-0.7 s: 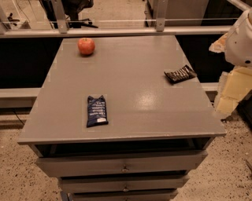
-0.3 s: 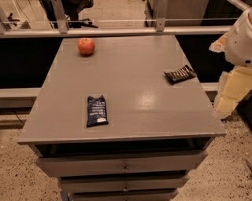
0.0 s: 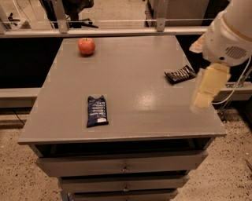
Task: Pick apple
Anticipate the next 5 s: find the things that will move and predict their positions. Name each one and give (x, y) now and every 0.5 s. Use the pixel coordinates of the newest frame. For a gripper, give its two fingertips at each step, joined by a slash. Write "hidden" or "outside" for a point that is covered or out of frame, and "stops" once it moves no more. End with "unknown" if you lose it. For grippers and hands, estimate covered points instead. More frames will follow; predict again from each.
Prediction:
robot gripper: (196, 110)/(191, 49) (149, 94)/(155, 45) (123, 84)/(136, 43) (108, 77)/(126, 41) (94, 69)/(117, 40) (89, 63)/(112, 38) (85, 56)/(108, 37) (82, 54)/(104, 36) (78, 53)/(99, 37) (76, 51)/(91, 39) (79, 48)/(87, 39)

